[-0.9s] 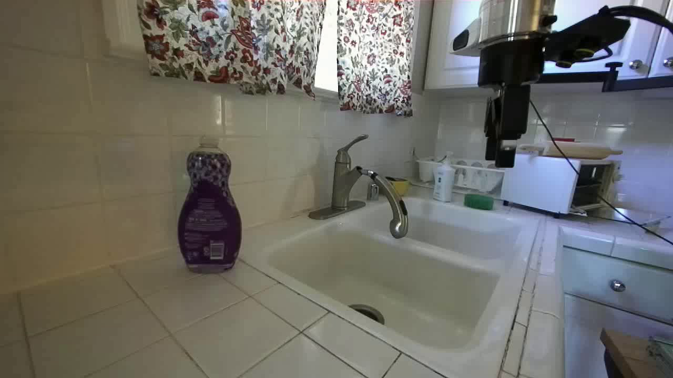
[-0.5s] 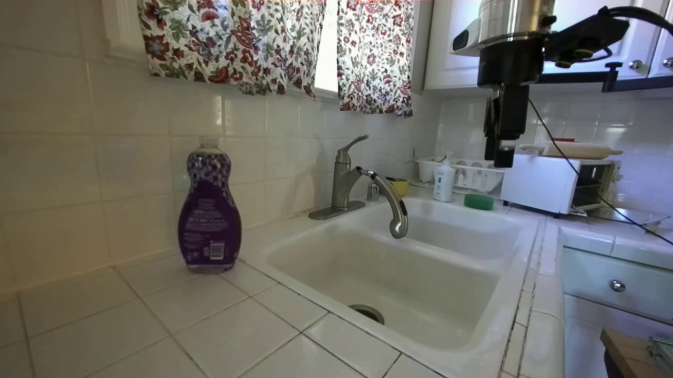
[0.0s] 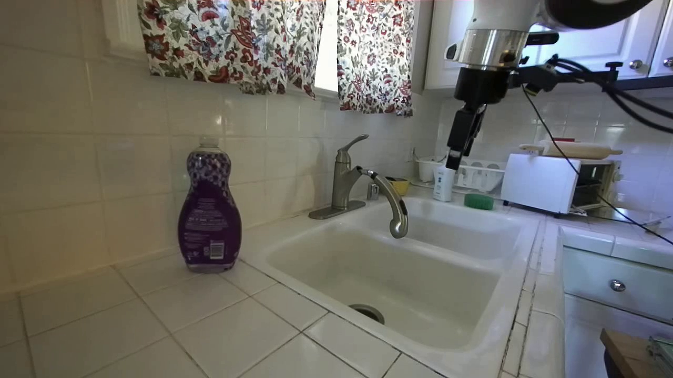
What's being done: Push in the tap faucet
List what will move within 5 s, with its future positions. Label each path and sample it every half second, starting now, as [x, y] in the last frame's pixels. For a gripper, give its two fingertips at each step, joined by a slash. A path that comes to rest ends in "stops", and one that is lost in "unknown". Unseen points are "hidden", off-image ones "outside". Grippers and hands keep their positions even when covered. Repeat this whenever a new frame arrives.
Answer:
gripper: [462, 156]/[452, 168] [452, 173]/[430, 186] [452, 173]/[430, 186] [438, 188]/[414, 195] [420, 198]/[398, 203] [415, 194]/[396, 200] [411, 195]/[391, 201] [409, 199]/[390, 204] [401, 210]/[391, 213] [396, 214]/[388, 217] [405, 201]/[396, 204]

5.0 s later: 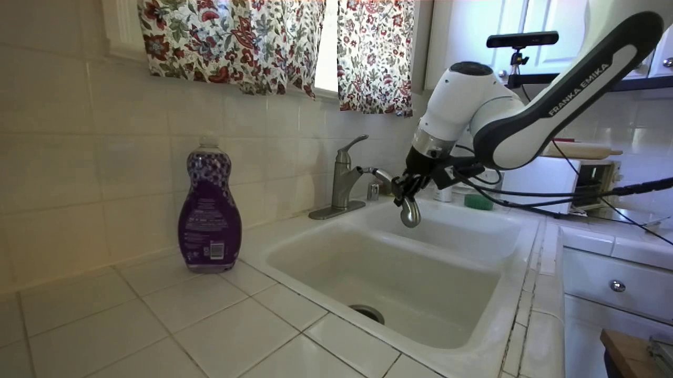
metal faucet spout: [391, 189] [392, 176] [385, 172] [380, 169] [380, 168] stops
gripper: [405, 201]/[396, 204] [408, 180]/[399, 183] [398, 175]/[388, 178] [392, 173]/[382, 174] [390, 169]/[380, 169] [391, 167]/[382, 168] [394, 167]/[386, 168] [395, 166]/[389, 168] [396, 166]/[391, 168] [386, 163]/[378, 167] [387, 146]/[372, 154]

